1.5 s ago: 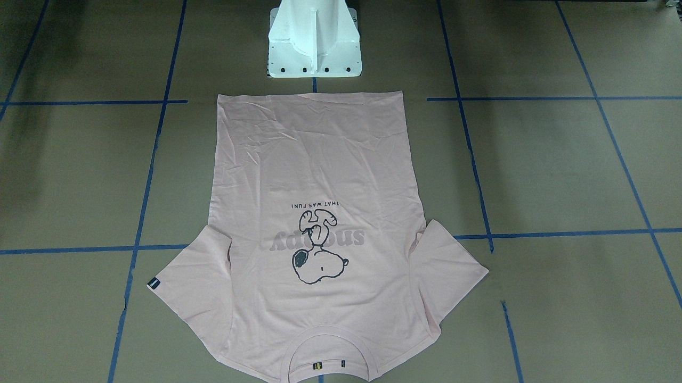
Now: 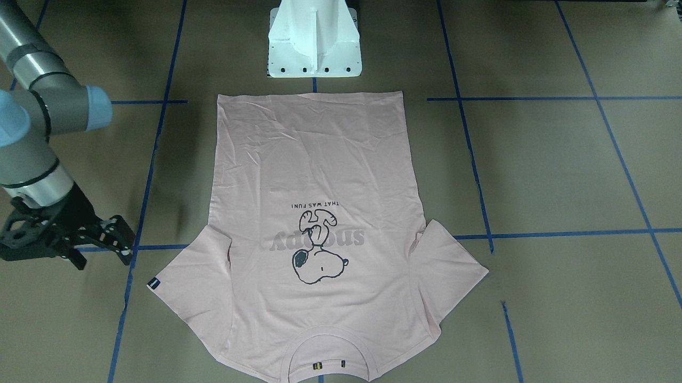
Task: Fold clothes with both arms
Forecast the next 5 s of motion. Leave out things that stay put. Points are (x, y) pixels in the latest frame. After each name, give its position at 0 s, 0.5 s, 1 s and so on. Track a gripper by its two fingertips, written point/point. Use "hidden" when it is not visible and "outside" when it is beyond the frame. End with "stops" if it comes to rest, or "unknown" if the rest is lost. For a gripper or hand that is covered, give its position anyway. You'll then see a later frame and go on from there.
robot's left gripper: outside outside outside outside outside outside outside outside outside outside/(676, 171) (640, 216)/(602, 204)
robot's right gripper: (126, 261)/(81, 266) (156, 282)/(125, 284) (164, 284)/(137, 286) (167, 284)/(143, 285) (166, 284)/(145, 285) (162, 287)/(157, 287) (181, 289)/(180, 289) (242, 280)/(241, 280) (271, 278)/(252, 276) (261, 268)/(217, 272) (145, 252)/(97, 266)

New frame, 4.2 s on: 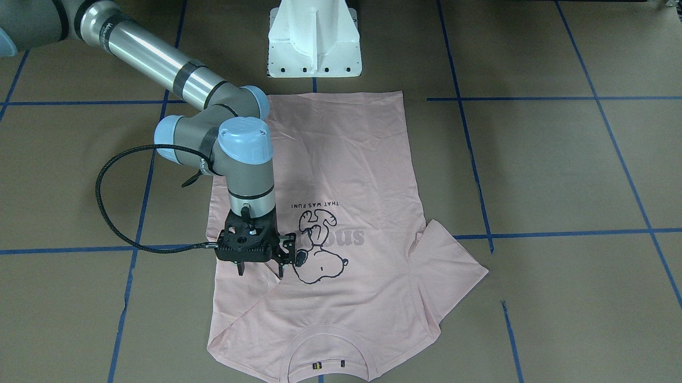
robot's left gripper: outside outside/(638, 183) (602, 233)/(568, 225) (534, 271)/(506, 270) (502, 281)/(480, 281) (499, 281)/(476, 281) (492, 278)/(473, 277) (486, 275)/(470, 274) (473, 272)/(472, 272) (449, 260)/(448, 261) (402, 256)/(402, 256)
robot's right gripper: (279, 275)/(244, 273) (214, 262)/(168, 271) (83, 245)/(32, 262) (34, 238)/outside stops

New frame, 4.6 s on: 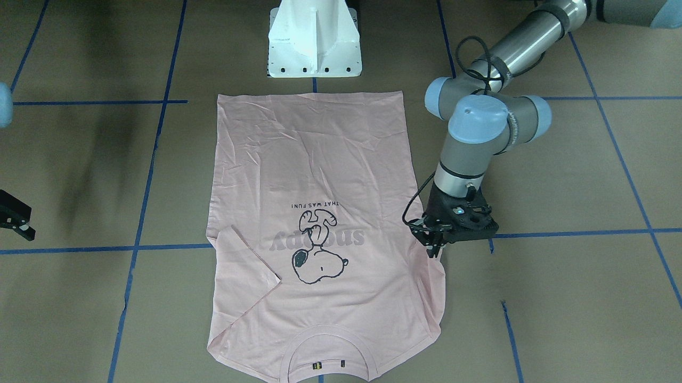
robot's left gripper: (432, 256)/(431, 256) (399, 259)/(398, 260) (396, 264)/(380, 267) (411, 234)/(370, 235) (403, 178)/(365, 172) (401, 128)/(366, 121) (400, 96)/(373, 94) (400, 93)/(381, 93) (407, 95)/(388, 95) stops
robot's right gripper: (31, 238)/outside (32, 238)/outside (34, 238)/outside (88, 209)/(41, 221) (188, 150)/(150, 157) (232, 113)/(198, 116) (238, 95)/(207, 97) stops

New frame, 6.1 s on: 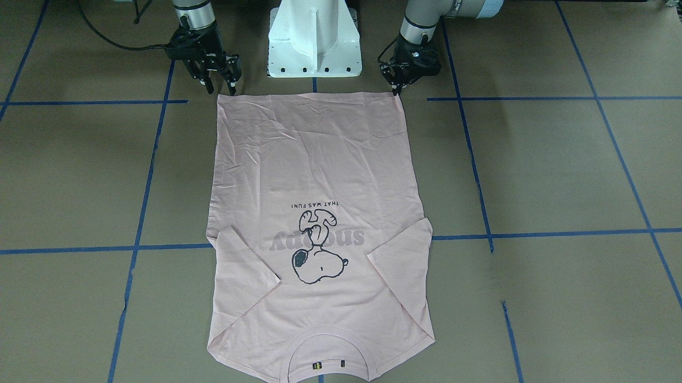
pink Snoopy T-shirt: (319, 236) (319, 236) (319, 236) (319, 236) (319, 236) (317, 214) (315, 178) (314, 152) (315, 179) (316, 206) (317, 211)
robot's left gripper: (395, 95)/(394, 95) (394, 95)/(394, 95) (394, 94)/(393, 94) (394, 94)/(393, 94) (394, 94)/(393, 94) (392, 86)/(391, 86) (397, 33)/(397, 33) (402, 15)/(401, 15) (419, 97)/(418, 97) (435, 157)/(434, 157) (438, 209)/(437, 209)
robot's right gripper: (233, 94)/(213, 93) (228, 97)/(212, 95) (227, 100)/(212, 98) (222, 99)/(219, 99) (223, 97)/(223, 97) (222, 78)/(222, 78) (211, 29)/(210, 29) (203, 14)/(203, 14) (222, 68)/(221, 68) (201, 136)/(200, 136) (201, 205)/(201, 205)

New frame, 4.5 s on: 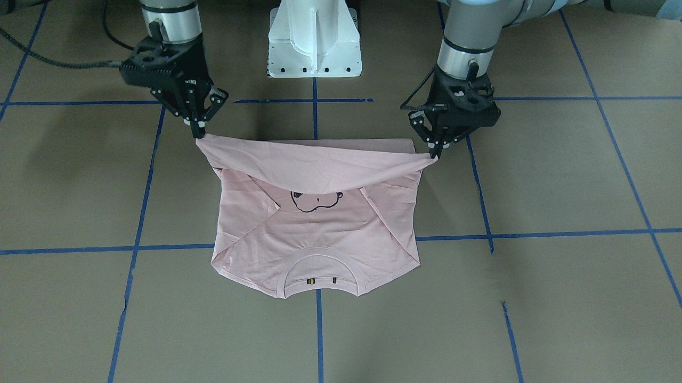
robot's left gripper: (435, 157)/(434, 157) (438, 209)/(437, 209) (438, 249)/(437, 249) (436, 254)/(435, 254) (435, 253)/(434, 253) (444, 247)/(424, 246) (463, 204)/(424, 197) (444, 165)/(415, 160) (424, 156)/(404, 154) (420, 155)/(402, 153) (414, 156)/(407, 155)
robot's right gripper: (201, 137)/(200, 137) (201, 206)/(201, 206) (212, 249)/(212, 249) (208, 256)/(208, 255) (200, 262)/(199, 261) (206, 264)/(190, 262) (199, 245)/(155, 246) (194, 235)/(149, 238) stops

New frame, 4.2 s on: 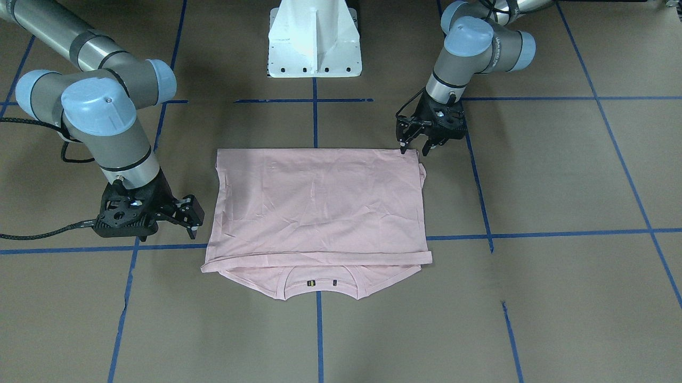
pink Snoopy T-shirt: (319, 217) (319, 217) (320, 218) (321, 218) (349, 237) (377, 257) (386, 262) stops
robot's left gripper: (422, 155)/(402, 153) (418, 156)/(404, 154) (411, 155)/(411, 155) (421, 162)/(420, 162) (467, 212)/(466, 212) (496, 286)/(495, 286) (514, 306)/(505, 305) (521, 297)/(480, 285) stops
robot's right gripper: (193, 236)/(148, 239) (193, 237)/(148, 239) (193, 237)/(148, 239) (193, 237)/(148, 239) (195, 236)/(150, 238) (196, 236)/(152, 237) (210, 234)/(167, 234) (276, 249)/(247, 243) (302, 246)/(280, 242) stops

